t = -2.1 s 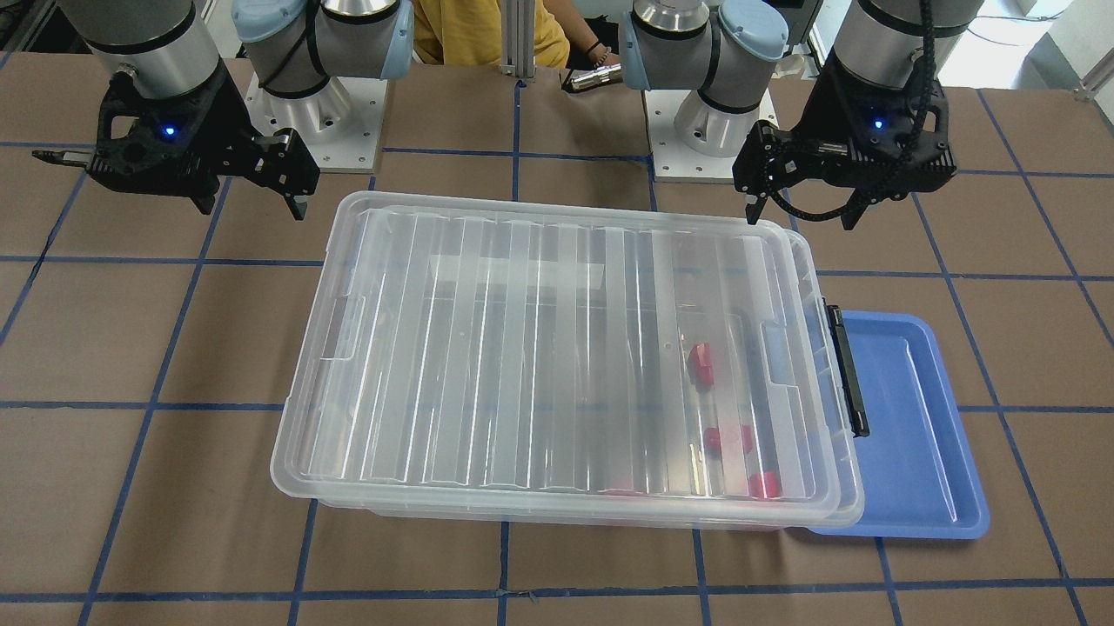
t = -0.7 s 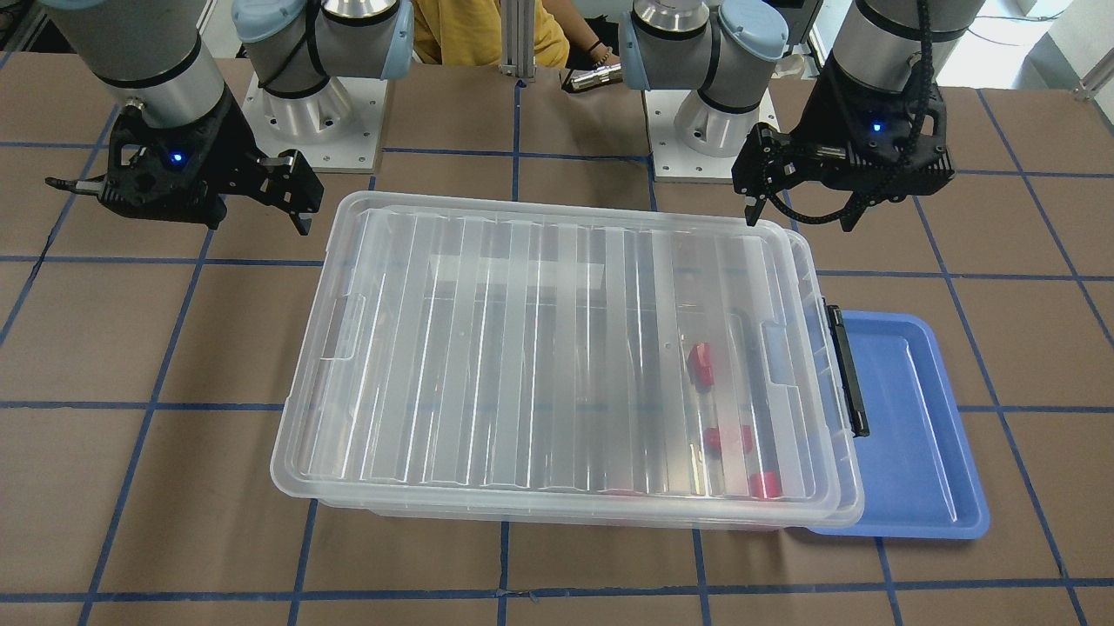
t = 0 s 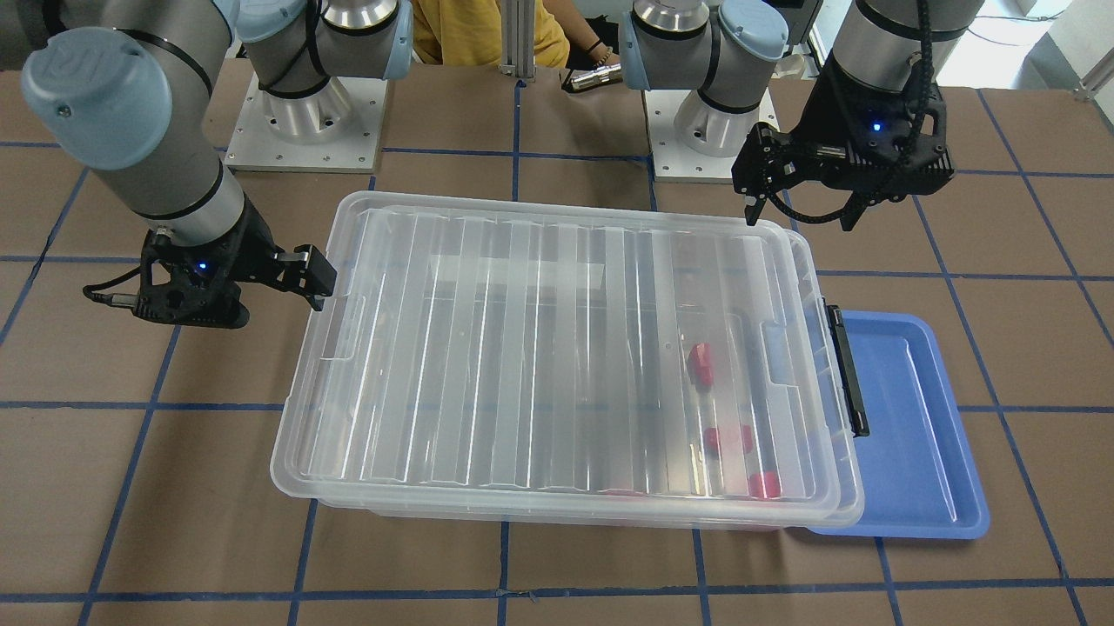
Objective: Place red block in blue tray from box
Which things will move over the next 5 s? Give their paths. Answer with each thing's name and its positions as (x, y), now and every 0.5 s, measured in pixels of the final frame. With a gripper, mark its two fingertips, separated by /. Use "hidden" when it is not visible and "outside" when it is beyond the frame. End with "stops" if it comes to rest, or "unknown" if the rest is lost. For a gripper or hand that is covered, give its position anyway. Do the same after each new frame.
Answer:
clear plastic box lid: (559, 351) (557, 351) (556, 351) (545, 351) (525, 351) (501, 351) (470, 349) (441, 347) (414, 344) (404, 344) (401, 344)
robot's right gripper: (318, 303)/(241, 298) (324, 320)/(249, 316) (326, 325)/(251, 321) (319, 331)/(245, 327) (289, 339)/(214, 334) (263, 339)/(186, 337) (226, 339)/(146, 334) (205, 338)/(124, 335) (174, 336)/(93, 334) (165, 334)/(83, 333) (162, 334)/(78, 333)

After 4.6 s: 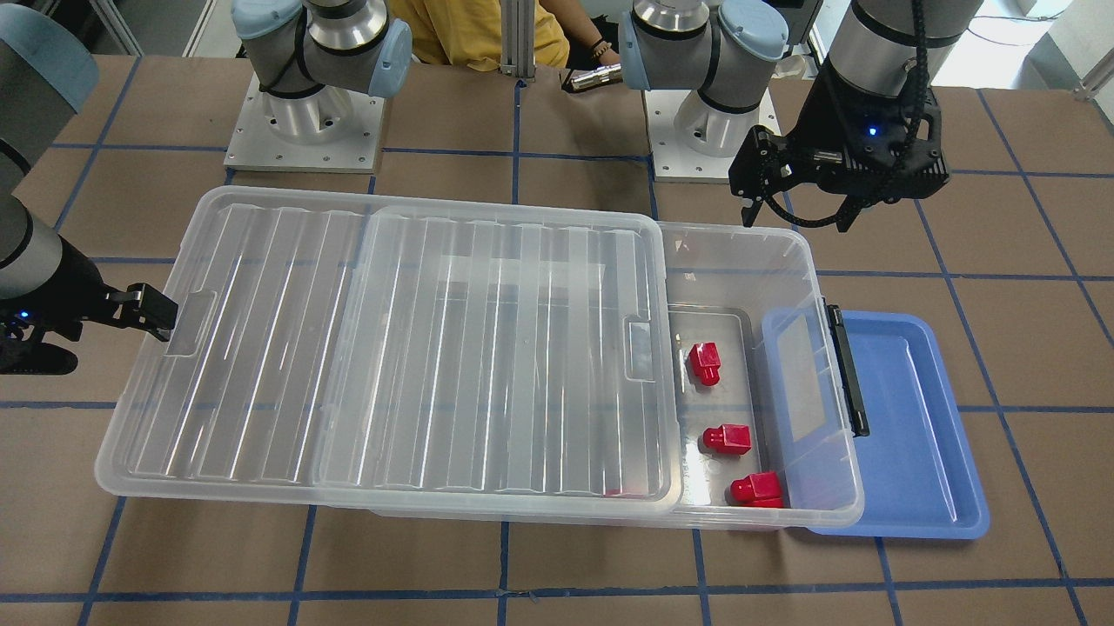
robot's left gripper: (834, 227)/(749, 222) (830, 228)/(745, 223) (805, 264)/(727, 258) (763, 312)/(696, 308) (742, 327)/(680, 323) (741, 337)/(679, 332) (736, 343)/(677, 339) (738, 346)/(680, 344) (734, 352)/(677, 350) (730, 348)/(675, 347) (713, 352)/(688, 352)
robot's right gripper: (164, 334)/(80, 332) (162, 334)/(78, 333) (147, 325)/(58, 325) (127, 282)/(33, 280) (131, 244)/(36, 242) (154, 242)/(59, 239) (171, 233)/(75, 230) (181, 231)/(86, 227) (207, 234)/(114, 229) (222, 235)/(130, 228) (244, 235)/(152, 228)

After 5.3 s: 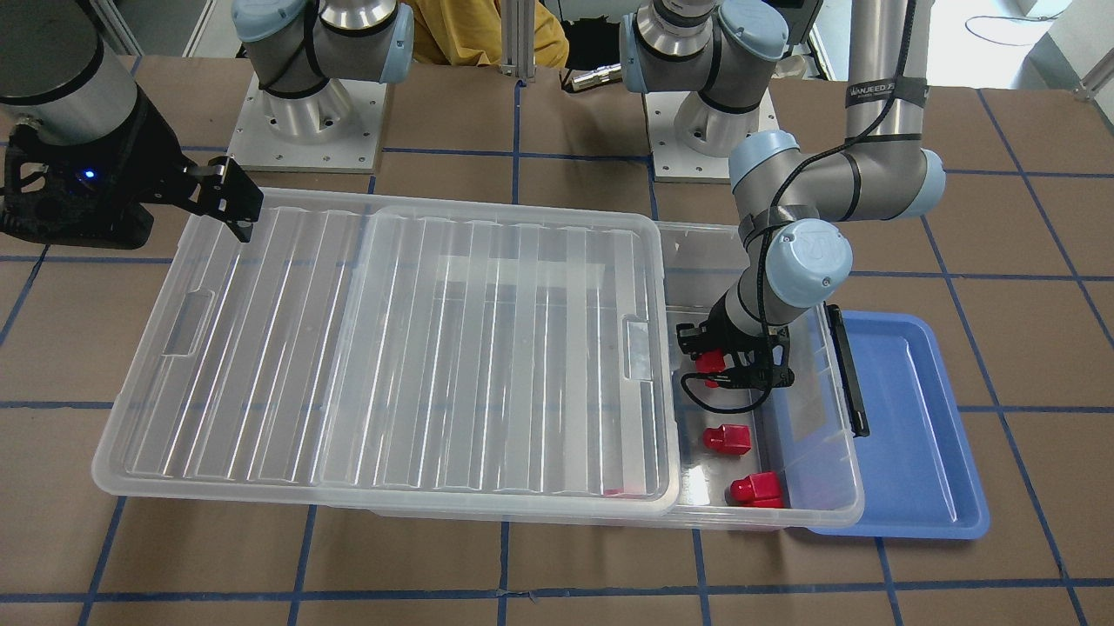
clear plastic box lid: (400, 344) (400, 344) (400, 344) (400, 344) (400, 344) (400, 344) (400, 344) (400, 344) (402, 344) (408, 345) (443, 347)
red block: (710, 363) (787, 354) (863, 345) (939, 336) (926, 377) (907, 410) (891, 414) stops
robot's left gripper: (714, 353)/(694, 354) (741, 339)/(718, 339) (807, 314)/(781, 315) (934, 321)/(910, 320) (933, 371)/(913, 369) (910, 400)/(890, 397) (940, 399)/(883, 391) (972, 350)/(907, 340) (908, 276)/(827, 266) (806, 225)/(720, 212) (814, 230)/(729, 219)
robot's right gripper: (245, 235)/(153, 228) (246, 235)/(154, 228) (239, 237)/(147, 229) (179, 245)/(88, 236) (126, 273)/(41, 261) (109, 306)/(27, 298) (121, 322)/(43, 315) (136, 315)/(60, 309) (147, 314)/(73, 308) (157, 310)/(84, 304) (183, 314)/(109, 309)

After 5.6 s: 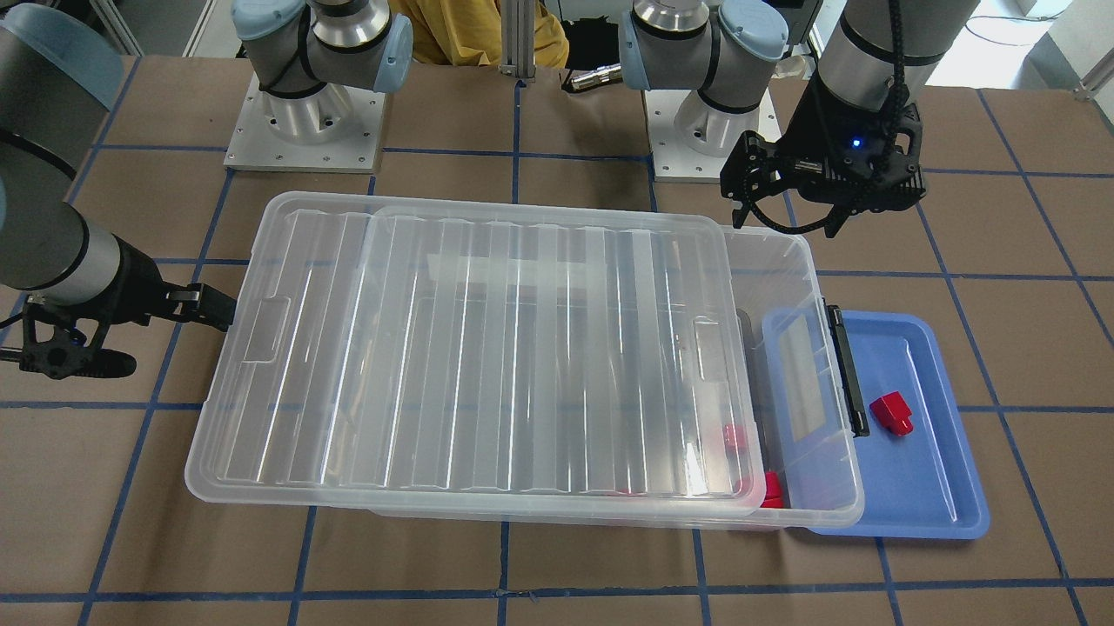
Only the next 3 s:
clear plastic box lid: (482, 349) (532, 351) (551, 352) (562, 353) stops
robot's right gripper: (226, 323)/(151, 316) (275, 330)/(200, 322) (303, 330)/(227, 320) (295, 332)/(217, 322) (268, 278)/(179, 267) (274, 220)/(186, 209) (284, 204)/(199, 194)

